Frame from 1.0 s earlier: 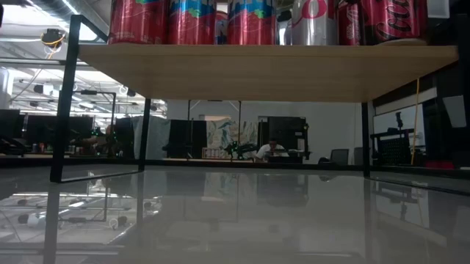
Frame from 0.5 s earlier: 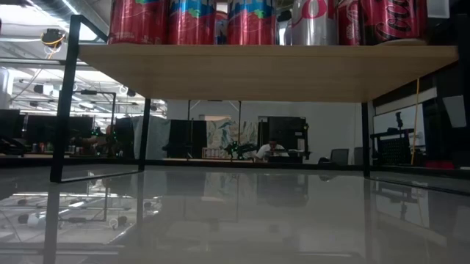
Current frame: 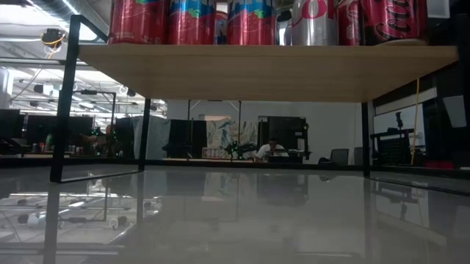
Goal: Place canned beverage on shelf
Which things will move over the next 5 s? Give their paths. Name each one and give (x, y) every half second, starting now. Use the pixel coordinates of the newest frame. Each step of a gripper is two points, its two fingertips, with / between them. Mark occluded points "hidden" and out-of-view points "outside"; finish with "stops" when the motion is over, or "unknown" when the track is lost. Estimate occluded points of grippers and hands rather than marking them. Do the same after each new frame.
left gripper: outside (92, 15)/(112, 3) (99, 35)/(117, 26) (92, 60)/(113, 48) (90, 71)/(112, 60) (91, 74)/(114, 64) (91, 77)/(115, 67) stops
right gripper: outside (408, 18)/(433, 26) (404, 48)/(432, 55) (403, 60)/(430, 67) (402, 66)/(430, 73) stops

